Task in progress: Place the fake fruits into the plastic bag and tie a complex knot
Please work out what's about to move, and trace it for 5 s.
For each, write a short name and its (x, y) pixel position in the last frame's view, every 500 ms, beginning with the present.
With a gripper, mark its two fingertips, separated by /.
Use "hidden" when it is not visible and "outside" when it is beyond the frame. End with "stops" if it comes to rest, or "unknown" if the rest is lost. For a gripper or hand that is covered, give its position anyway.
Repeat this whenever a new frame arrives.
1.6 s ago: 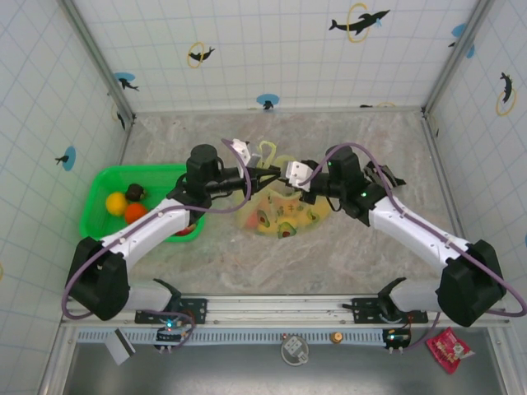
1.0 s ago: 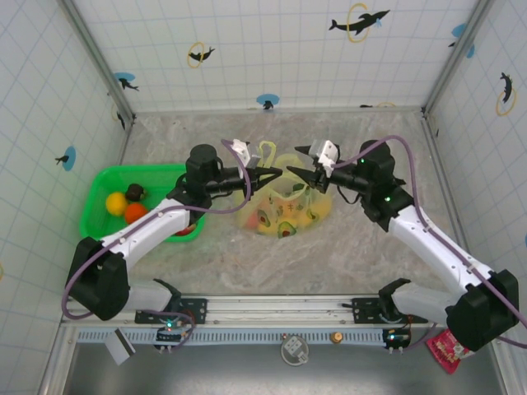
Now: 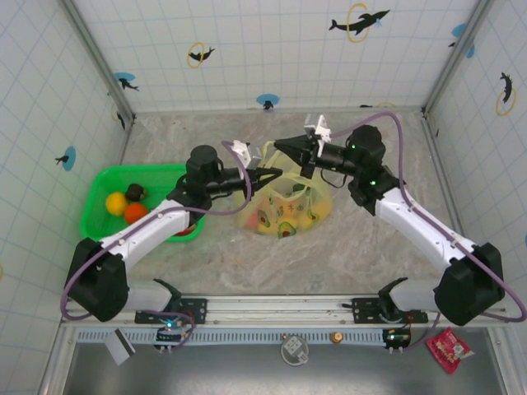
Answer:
robot's left gripper: (281, 173)/(281, 173) (281, 172)/(281, 173) (280, 173)/(280, 173) (279, 172)/(279, 172) (276, 180)/(276, 180) (273, 176)/(273, 176) (273, 176)/(273, 176) (273, 175)/(273, 175) (274, 181)/(274, 181) (271, 177)/(274, 181) (269, 174)/(275, 186)
robot's right gripper: (276, 143)/(276, 143) (295, 150)/(295, 150) (305, 141)/(305, 141) (310, 173)/(310, 173) (291, 198)/(291, 198) (292, 184)/(300, 174) (283, 167)/(293, 154) (294, 165)/(294, 165) (286, 195)/(286, 195) (291, 186)/(291, 186) (292, 183)/(292, 183)

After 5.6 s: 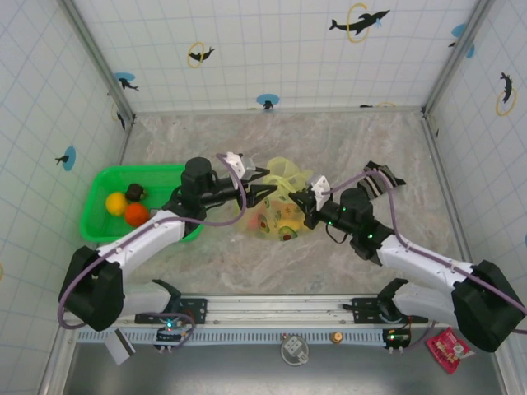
robot's left gripper: (269, 173)/(276, 187) (270, 172)/(278, 190) (275, 180)/(275, 181) (275, 183)/(275, 183) (275, 184)/(275, 184) (275, 186)/(275, 186) (275, 185)/(275, 187) (268, 171)/(274, 189) (256, 157)/(266, 172) (249, 158)/(263, 175) (257, 175)/(265, 188)
robot's right gripper: (290, 194)/(290, 194) (285, 195)/(285, 195) (282, 205)/(289, 196) (282, 182)/(287, 163) (280, 204)/(278, 186) (282, 195)/(281, 182) (276, 181)/(276, 181) stops

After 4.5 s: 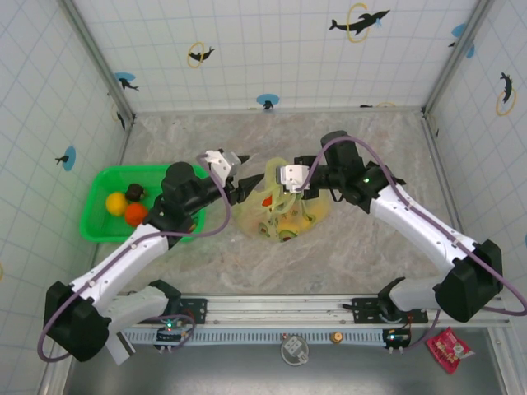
robot's left gripper: (249, 158)/(262, 175) (257, 176)/(264, 188) (263, 206)/(268, 217) (265, 207)/(266, 209) (265, 195)/(265, 195) (266, 189)/(267, 190) (261, 181)/(270, 194) (267, 188)/(268, 190) (270, 191)/(271, 193) stops
robot's right gripper: (278, 178)/(278, 178) (277, 182)/(277, 182) (277, 184)/(277, 184) (275, 185)/(275, 185) (274, 194)/(274, 194) (273, 191)/(273, 191) (274, 194)/(274, 194) (276, 195)/(276, 187) (282, 195)/(282, 181) (286, 193)/(285, 173) (278, 209)/(275, 182)

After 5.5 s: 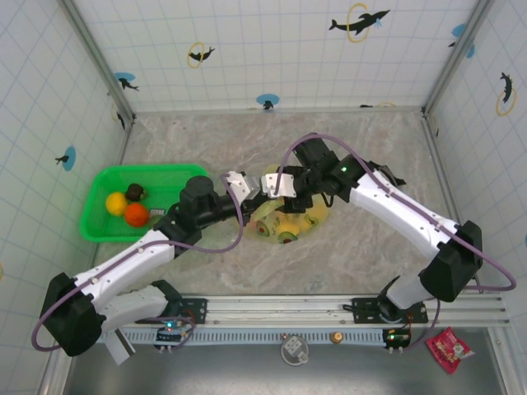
yellow avocado-print plastic bag: (282, 207) (282, 206) (282, 204) (282, 205) (281, 206) (281, 204) (282, 205) (283, 207) (285, 208) (285, 203) (284, 197)
robot's left gripper: (271, 193)/(272, 195) (271, 193)/(272, 194) (256, 158)/(263, 165) (287, 173)/(289, 182) (269, 168)/(276, 178) (268, 170)/(279, 188) (277, 183)/(277, 183) (269, 192)/(269, 192) (269, 195)/(269, 195) (255, 171)/(269, 189) (253, 162)/(271, 181)
robot's right gripper: (277, 210)/(273, 184) (274, 195)/(274, 194) (279, 186)/(279, 186) (278, 193)/(278, 193) (281, 200)/(281, 182) (285, 184)/(286, 176) (280, 191)/(283, 173) (295, 184)/(304, 161) (293, 176)/(293, 176) (290, 144)/(290, 144) (267, 148)/(267, 148)

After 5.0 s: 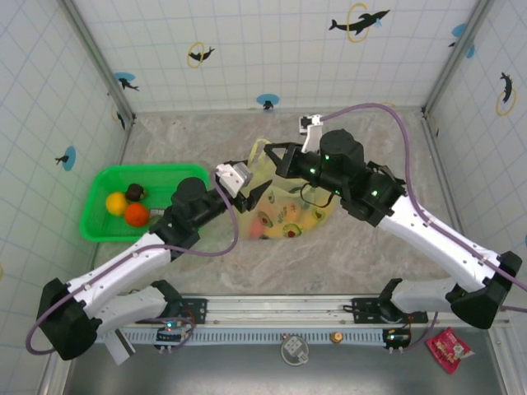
robot's left gripper: (253, 162)/(270, 181) (263, 162)/(273, 171) (263, 169)/(264, 169) (269, 174)/(269, 174) (261, 173)/(261, 173) (262, 177)/(262, 177) (263, 179)/(263, 179) (266, 175)/(267, 175) (272, 175)/(272, 175) (271, 178)/(274, 183) (272, 179)/(275, 186)
robot's right gripper: (267, 148)/(267, 148) (266, 154)/(266, 154) (276, 150)/(276, 150) (286, 145)/(299, 148) (302, 172)/(321, 154) (298, 172)/(317, 143) (293, 159)/(302, 138) (284, 168)/(284, 168) (285, 172)/(285, 172) (278, 178)/(278, 178) (274, 179)/(274, 179)

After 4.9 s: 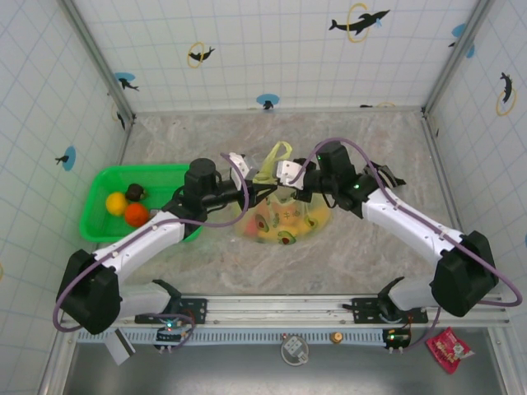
robot's left gripper: (270, 177)/(276, 187) (274, 182)/(276, 188) (276, 184)/(276, 184) (276, 181)/(276, 182) (275, 182)/(275, 182) (275, 182)/(275, 182) (274, 178)/(274, 178) (276, 187)/(276, 187) stops
robot's right gripper: (275, 180)/(275, 180) (275, 183)/(275, 183) (275, 184)/(275, 184) (288, 156)/(298, 144) (285, 131)/(296, 129) (281, 144)/(288, 143) (287, 159)/(287, 159) (297, 208)/(297, 208) (280, 190)/(280, 190) (277, 176)/(277, 176) (282, 173)/(282, 173)

